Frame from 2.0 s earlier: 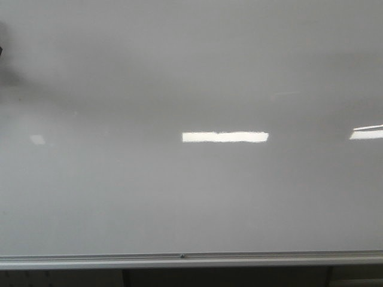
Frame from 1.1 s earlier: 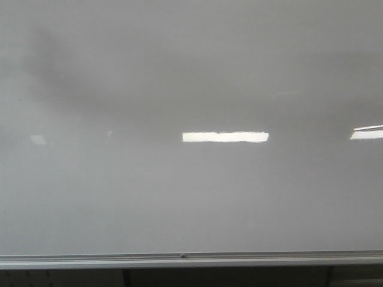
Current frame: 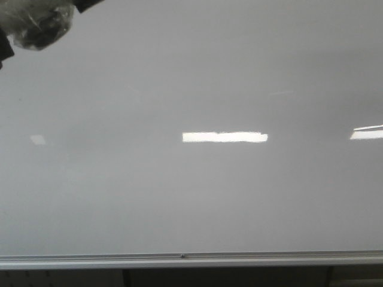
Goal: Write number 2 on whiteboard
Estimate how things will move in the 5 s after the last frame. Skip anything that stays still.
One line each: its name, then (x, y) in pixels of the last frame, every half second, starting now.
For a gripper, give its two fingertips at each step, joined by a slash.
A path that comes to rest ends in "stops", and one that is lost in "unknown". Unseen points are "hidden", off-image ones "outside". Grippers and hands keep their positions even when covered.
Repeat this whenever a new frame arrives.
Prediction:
black whiteboard marker with taped magnet: (27, 18) (75, 28) (117, 47) (135, 66) (136, 65) (141, 63) (203, 61) (345, 40) (372, 13) (358, 16) (334, 39)
left gripper: (0, 65)/(7, 51) (40, 86)/(53, 66) (81, 108)/(97, 85) (107, 123)/(121, 100) (108, 122)/(122, 100) (112, 120)/(126, 98) (91, 89)/(105, 65) outside outside outside outside
right gripper: outside outside (284, 42)/(258, 15) (195, 59)/(180, 31) (215, 54)/(197, 32) (220, 48)/(204, 31) (280, 42)/(261, 28) outside outside outside (346, 51)/(342, 30)

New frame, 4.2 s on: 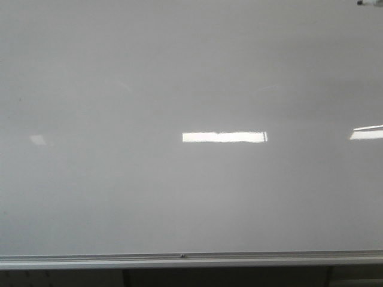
black whiteboard marker with taped magnet: (372, 2) (348, 26) (330, 48) (339, 65) (348, 82) (349, 96) (338, 105) (308, 96) (278, 86) (265, 81) (247, 81)
left gripper: outside outside outside outside outside outside outside outside (242, 155)/(263, 127) (239, 139)/(256, 114) (217, 128)/(231, 106)
right gripper: outside outside (348, 55)/(344, 34) (356, 78)/(349, 57) (365, 100)/(355, 79) (370, 114)/(359, 93) outside outside (362, 93)/(350, 75) (361, 92)/(349, 74) (364, 85)/(355, 67)

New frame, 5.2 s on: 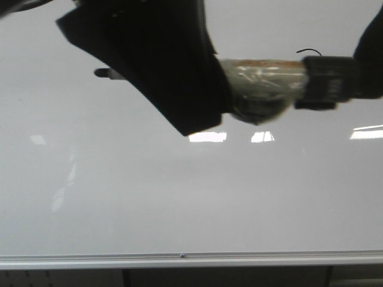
black whiteboard marker with taped magnet: (236, 82) (37, 3) hidden hidden (2, 39) stops
left gripper: (203, 126)/(218, 105) (18, 21)/(6, 17) outside (0, 43)/(1, 42) (0, 49)/(6, 49) (0, 56)/(12, 56) outside outside outside outside outside

